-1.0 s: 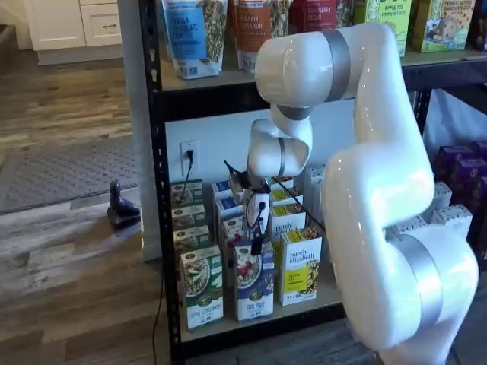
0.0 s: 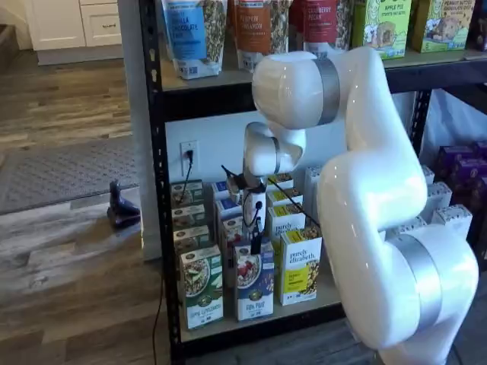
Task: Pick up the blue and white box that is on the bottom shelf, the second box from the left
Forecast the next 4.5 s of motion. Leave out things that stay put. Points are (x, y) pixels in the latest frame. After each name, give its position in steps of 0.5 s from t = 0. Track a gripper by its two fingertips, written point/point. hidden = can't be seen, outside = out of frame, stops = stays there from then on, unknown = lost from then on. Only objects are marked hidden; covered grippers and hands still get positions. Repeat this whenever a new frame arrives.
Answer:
robot gripper: (255, 254)/(250, 240) (256, 261)/(251, 247) (256, 268)/(250, 253) (258, 273)/(251, 257) (258, 275)/(252, 259) (256, 276)/(251, 263) (255, 277)/(252, 266) (257, 279)/(253, 269) (258, 282)/(254, 271) (259, 283)/(255, 273)

